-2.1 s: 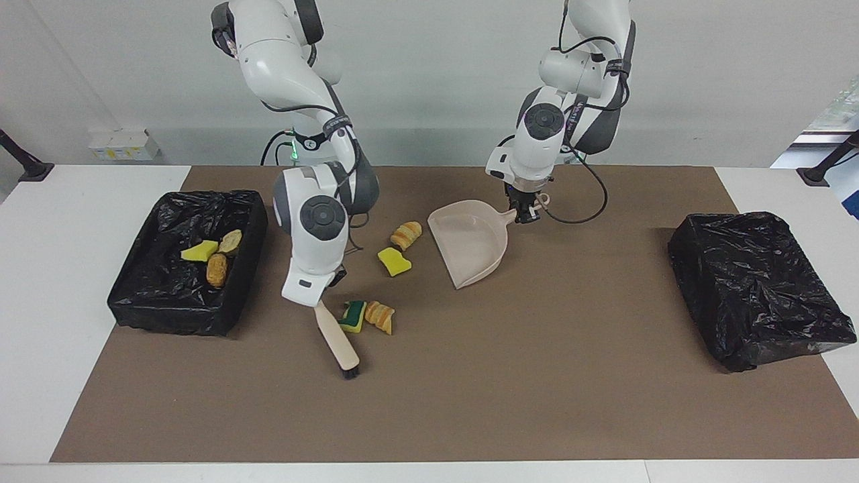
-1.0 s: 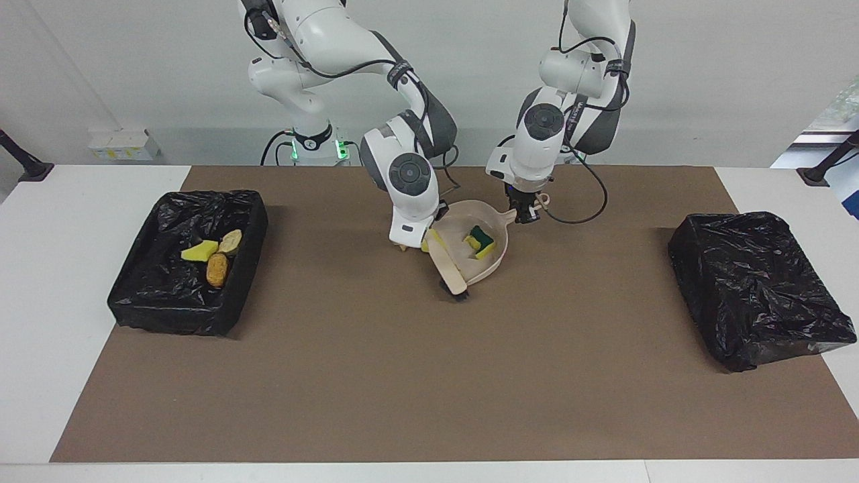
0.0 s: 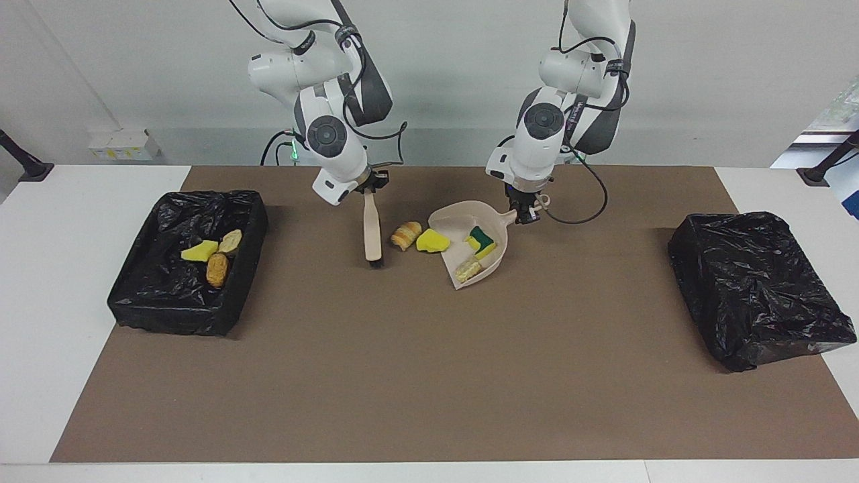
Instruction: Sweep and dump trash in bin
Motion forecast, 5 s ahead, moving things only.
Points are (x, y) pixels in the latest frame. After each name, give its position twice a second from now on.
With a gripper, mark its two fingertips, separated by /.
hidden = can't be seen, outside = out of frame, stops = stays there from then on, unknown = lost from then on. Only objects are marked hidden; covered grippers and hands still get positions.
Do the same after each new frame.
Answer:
beige hand brush: (372, 227) (395, 224) (435, 221) (452, 206) (415, 195) (403, 190) (418, 189) (455, 190) (467, 195) stops
beige dustpan: (471, 240) (471, 240) (471, 240) (471, 240) (471, 241) (479, 243) (502, 247) (575, 251) (678, 258) (757, 254) (814, 249)
green and yellow sponge: (479, 241) (479, 241) (490, 237) (489, 239) (480, 247) (486, 251) (512, 255) (589, 258) (700, 265) (783, 257) (831, 250)
yellow sponge piece: (432, 240) (436, 240) (472, 235) (485, 230) (486, 232) (493, 236) (520, 241) (597, 244) (705, 250) (786, 240) (827, 236)
ridged bread roll: (405, 235) (416, 234) (457, 230) (475, 224) (469, 226) (476, 229) (501, 234) (570, 237) (669, 245) (746, 239) (789, 239)
croissant piece: (468, 270) (468, 270) (468, 270) (468, 270) (467, 270) (472, 272) (496, 276) (572, 280) (684, 288) (771, 283) (834, 280)
robot's left gripper: (513, 213)/(518, 222) (513, 213)/(518, 223) (513, 213)/(518, 223) (513, 213)/(518, 223) (513, 213)/(518, 223) (526, 223)/(530, 233) (548, 231)/(551, 242) (628, 237)/(633, 248) (735, 239)/(743, 251) (823, 217)/(835, 228) outside
robot's right gripper: (364, 192)/(373, 190) (392, 191)/(401, 192) (445, 190)/(454, 190) (449, 175)/(458, 174) (405, 157)/(415, 156) (399, 156)/(409, 156) (416, 155)/(425, 155) (450, 161)/(458, 160) (459, 168)/(468, 167) (453, 167)/(471, 166) (435, 161)/(469, 160)

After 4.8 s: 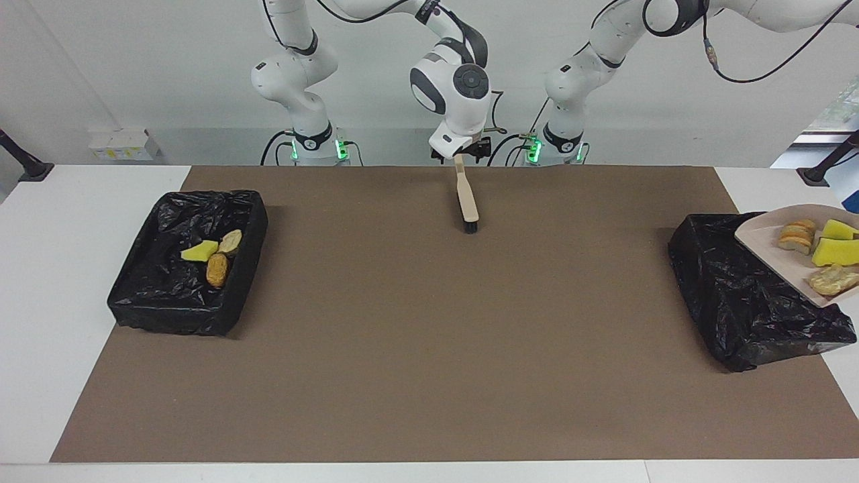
beige dustpan: (805, 251) (830, 247) (846, 240) (841, 231) (805, 232) (724, 247) (632, 258) (549, 260) (500, 290) (488, 316) (484, 319)
green and yellow sponge: (838, 251) (818, 248) (799, 262) (787, 288) stops
yellow sponge piece: (839, 233) (804, 240) (782, 250) (781, 260) stops
ridged bread roll: (797, 236) (772, 245) (760, 251) (764, 251) hidden (764, 251) stops
croissant piece: (833, 279) (836, 283) (808, 295) (758, 310) stops
robot's left gripper: outside outside outside outside outside (783, 214)/(793, 227) (670, 210)/(681, 220) (565, 202)/(578, 207) (488, 233)/(501, 234) (479, 267)/(491, 268) (476, 267)/(488, 269)
robot's right gripper: (444, 162)/(476, 161) (408, 170)/(444, 166) (338, 197)/(380, 191) (243, 204)/(289, 198) (206, 201)/(253, 198) (195, 197)/(242, 196) (194, 182)/(240, 184) (192, 172)/(238, 174) (187, 175)/(234, 177) (197, 176)/(244, 178) (204, 176)/(252, 178)

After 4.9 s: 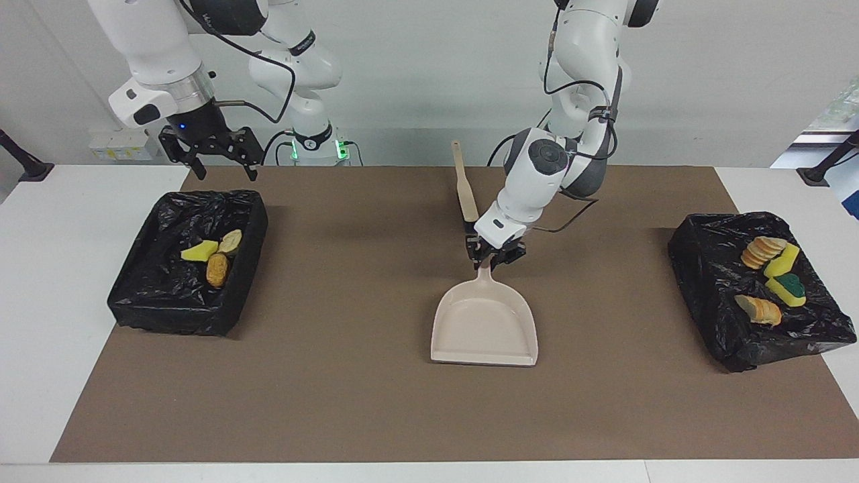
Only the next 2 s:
robot's left gripper: (477, 268)/(489, 269) (467, 264)/(500, 268) (504, 238)/(543, 241) (601, 209)/(643, 212) (660, 177)/(706, 177)

